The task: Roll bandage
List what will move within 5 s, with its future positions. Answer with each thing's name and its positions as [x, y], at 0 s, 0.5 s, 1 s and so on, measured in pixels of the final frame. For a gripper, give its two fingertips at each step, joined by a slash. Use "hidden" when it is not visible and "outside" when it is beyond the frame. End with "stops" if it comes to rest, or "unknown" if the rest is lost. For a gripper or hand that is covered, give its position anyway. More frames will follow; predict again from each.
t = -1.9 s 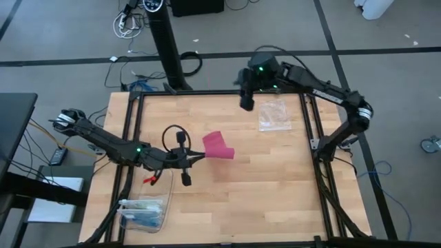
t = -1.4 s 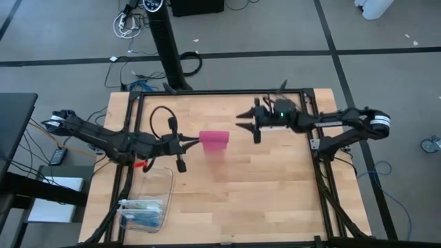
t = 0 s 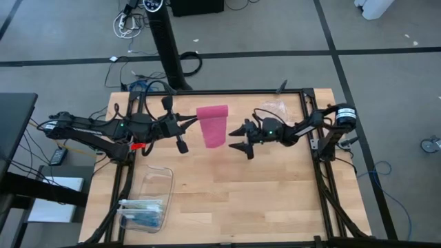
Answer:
pink bandage: [213, 124] [213, 122] [213, 120] [213, 118] [212, 128] [216, 138] [218, 131] [225, 122] [229, 125] [226, 126] [229, 129]
robot's left gripper: [200, 116]/[200, 116] [200, 116]/[200, 116] [199, 112]/[200, 112] [195, 107]/[195, 107] [191, 101]/[191, 102] [195, 120]/[195, 120] [203, 133]/[203, 133] [215, 143]/[215, 143] [220, 145]/[220, 146] [221, 135]/[221, 135] [221, 122]/[221, 123]
robot's right gripper: [229, 146]/[228, 135] [225, 143]/[225, 133] [220, 148]/[220, 139] [220, 148]/[220, 146] [221, 166]/[221, 166] [229, 164]/[229, 164] [224, 127]/[224, 127] [224, 101]/[224, 101] [222, 102]/[222, 102] [224, 116]/[224, 116] [227, 141]/[227, 141]

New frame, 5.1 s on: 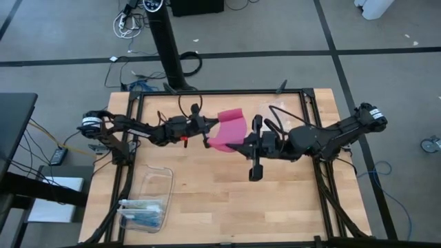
pink bandage: [230, 130] [227, 131] [230, 136] [234, 141] [234, 153] [234, 168] [233, 178] [232, 149] [230, 141] [227, 133] [225, 128]
robot's left gripper: [221, 119]/[221, 120] [223, 130]/[223, 130] [225, 155]/[225, 155] [223, 169]/[222, 169] [221, 174]/[221, 174] [221, 174]/[221, 174] [221, 167]/[221, 167] [215, 148]/[215, 148] [214, 140]/[214, 140] [209, 126]/[209, 126] [204, 107]/[204, 107]
robot's right gripper: [227, 145]/[227, 145] [221, 133]/[221, 133] [221, 96]/[221, 96] [225, 103]/[225, 103] [221, 120]/[223, 114] [224, 123]/[228, 112] [244, 138]/[246, 127] [249, 153]/[249, 142] [238, 155]/[239, 142] [233, 151]/[233, 149] [236, 166]/[236, 166]

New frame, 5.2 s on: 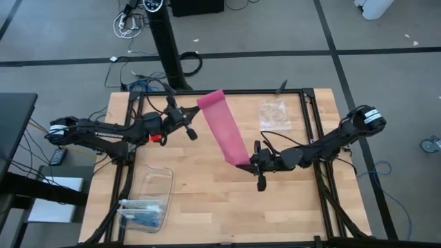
pink bandage: [224, 127] [221, 131] [223, 130] [227, 139] [227, 153] [227, 151] [228, 145] [228, 138] [227, 135] [226, 132] [226, 130]
robot's left gripper: [202, 106]/[202, 107] [208, 127]/[208, 128] [213, 143]/[213, 143] [216, 151]/[216, 151] [216, 154]/[216, 155] [216, 151]/[216, 151] [217, 145]/[217, 145] [217, 140]/[217, 140] [215, 130]/[215, 130] [214, 129]/[214, 129] [215, 134]/[215, 134]
robot's right gripper: [236, 167]/[236, 167] [222, 143]/[222, 143] [221, 116]/[221, 116] [224, 120]/[225, 118] [226, 129]/[228, 121] [246, 140]/[248, 132] [240, 154]/[240, 144] [230, 152]/[231, 143] [229, 154]/[229, 154] [231, 159]/[231, 156] [236, 153]/[238, 141]

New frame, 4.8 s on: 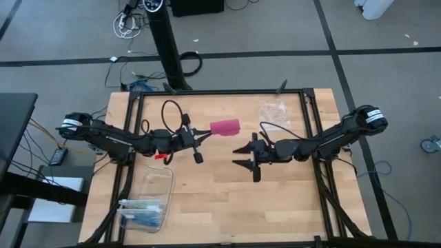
pink bandage: [225, 127] [226, 134] [226, 134] [226, 136] [226, 135] [225, 132] [225, 130] [225, 130] [227, 130] [233, 136] [234, 135]
robot's left gripper: [214, 132]/[214, 132] [215, 137]/[215, 137] [215, 137]/[215, 138] [215, 138]/[215, 138] [215, 137]/[215, 137] [213, 131]/[213, 131] [213, 129]/[213, 129] [214, 130]/[214, 130] [216, 134]/[216, 134] [220, 138]/[220, 138] [221, 137]/[221, 137]
robot's right gripper: [233, 161]/[233, 152] [236, 145]/[238, 132] [236, 143]/[237, 131] [242, 140]/[243, 127] [233, 139]/[233, 132] [233, 139]/[233, 139] [234, 143]/[234, 143] [235, 142]/[234, 139] [236, 145]/[236, 135] [245, 144]/[243, 131] [241, 147]/[239, 134]

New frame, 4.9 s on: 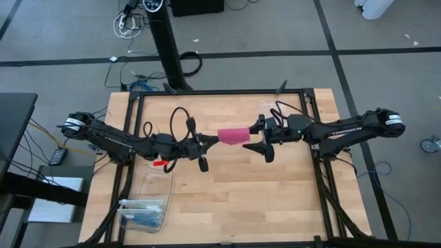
pink bandage: [234, 136] [234, 133] [234, 129] [235, 131] [235, 132] [226, 130] [225, 123] [231, 115] [230, 115] [229, 116] [227, 119]
robot's left gripper: [221, 137]/[221, 137] [221, 134]/[221, 134] [220, 124]/[220, 124] [225, 133]/[225, 133] [226, 140]/[226, 140] [227, 154]/[227, 154] [226, 155]/[226, 155] [225, 150]/[225, 150] [226, 147]/[226, 147] [218, 140]/[218, 140] [215, 124]/[215, 124]
robot's right gripper: [243, 146]/[241, 133] [236, 146]/[235, 138] [237, 145]/[237, 145] [239, 137]/[239, 137] [239, 134]/[238, 130] [238, 137]/[236, 132] [238, 148]/[236, 142] [240, 137]/[243, 131] [237, 120]/[243, 115] [229, 119]/[236, 115] [229, 118]/[231, 116]

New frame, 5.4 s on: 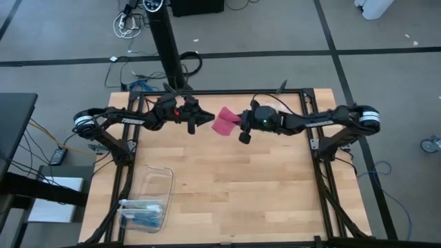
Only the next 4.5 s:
pink bandage: [226, 121] [227, 122] [227, 123] [227, 125] [228, 125] [230, 121] [233, 118] stops
robot's left gripper: [214, 116]/[214, 118] [221, 116]/[221, 119] [221, 118]/[221, 122] [222, 121]/[221, 124] [223, 124]/[223, 125] [224, 120]/[224, 120] [224, 116]/[224, 117] [224, 120]/[223, 121] [223, 113]/[223, 113] [226, 113]/[226, 114]
robot's right gripper: [232, 121]/[234, 117] [233, 123]/[234, 119] [232, 124]/[233, 120] [231, 127]/[232, 122] [231, 127]/[231, 122] [239, 129]/[242, 118] [245, 136]/[248, 124] [234, 130]/[236, 118] [229, 127]/[229, 126] [230, 133]/[230, 132]

